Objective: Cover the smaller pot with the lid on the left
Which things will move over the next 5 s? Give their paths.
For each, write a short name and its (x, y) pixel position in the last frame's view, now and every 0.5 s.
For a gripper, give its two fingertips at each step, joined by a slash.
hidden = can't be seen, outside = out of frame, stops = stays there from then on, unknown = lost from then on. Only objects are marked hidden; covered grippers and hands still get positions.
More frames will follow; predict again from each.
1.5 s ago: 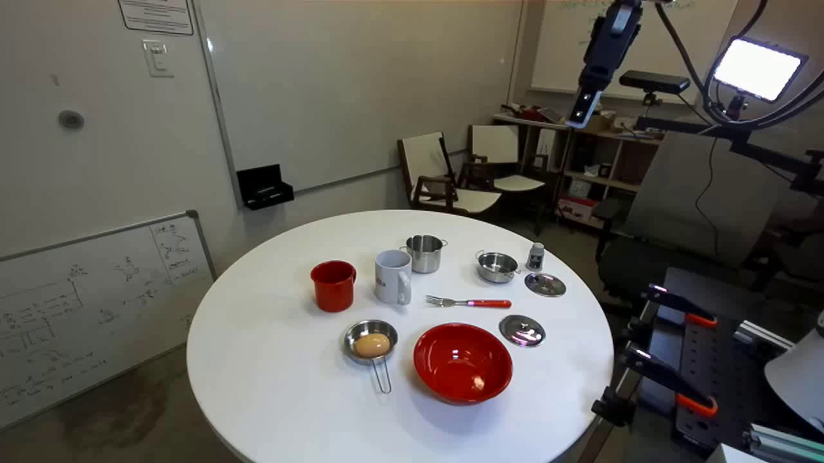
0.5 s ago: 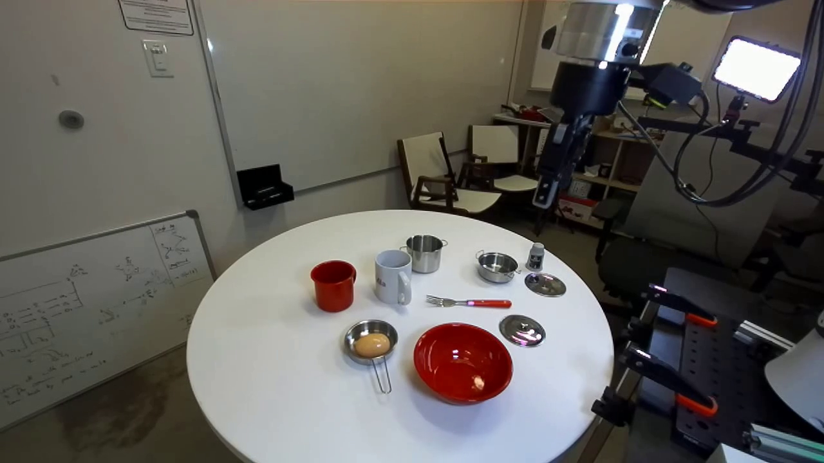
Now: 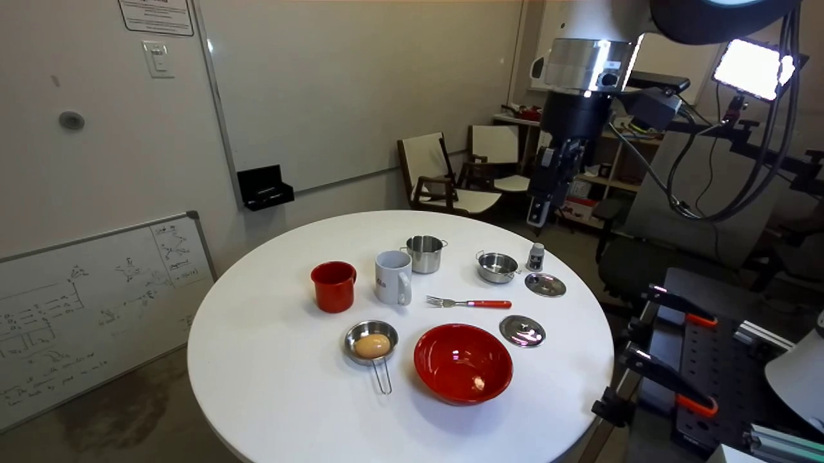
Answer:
gripper: (552, 204)/(532, 223) (555, 222)/(530, 238) (553, 259)/(525, 272) (539, 299)/(509, 311) (537, 314)/(507, 327) (550, 318)/(519, 329) (545, 313)/(515, 323) (540, 314)/(511, 323) (532, 320)/(510, 327) (521, 324)/(515, 325) (520, 323)/(513, 325)

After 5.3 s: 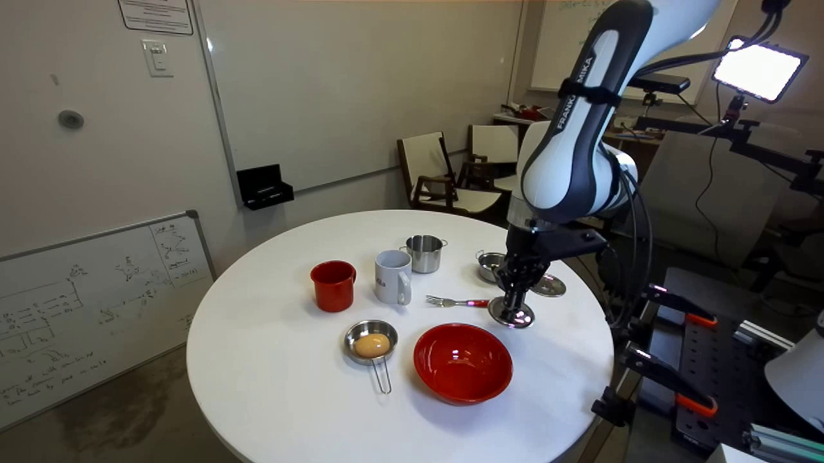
round steel lid: (511, 311) (515, 275) (514, 247) (514, 248) (510, 252) (499, 253) (494, 254) (494, 254) (495, 257) stops
gripper: (514, 306)/(508, 308) (517, 267)/(511, 268) (518, 237)/(512, 239) (517, 238)/(511, 239) (515, 247)/(509, 247) (503, 247)/(496, 247) (501, 248)/(494, 247) (500, 249)/(493, 248) (499, 251)/(492, 250) (502, 255)/(496, 255) (512, 256)/(489, 253)

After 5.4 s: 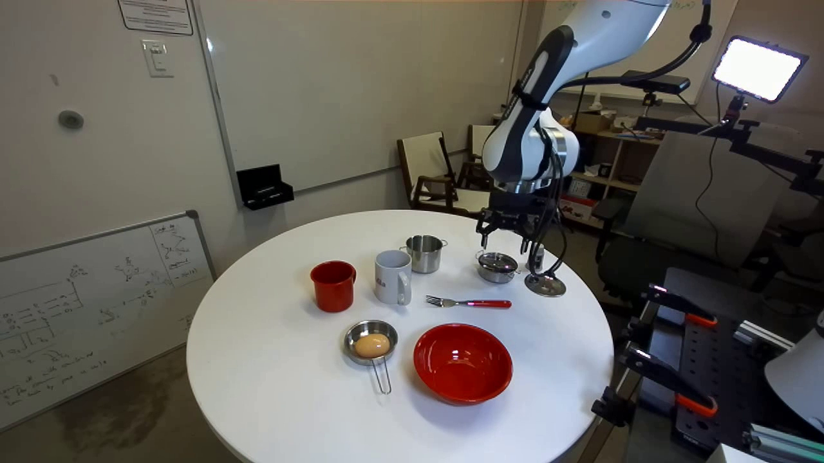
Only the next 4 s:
gripper: (520, 251)/(486, 247) (511, 251)/(477, 245) (499, 257)/(476, 253) (490, 259)/(487, 259) (492, 265)/(489, 264) (492, 264)/(489, 264) (496, 266)/(493, 265) (494, 263)/(491, 262) (487, 241)/(476, 238)

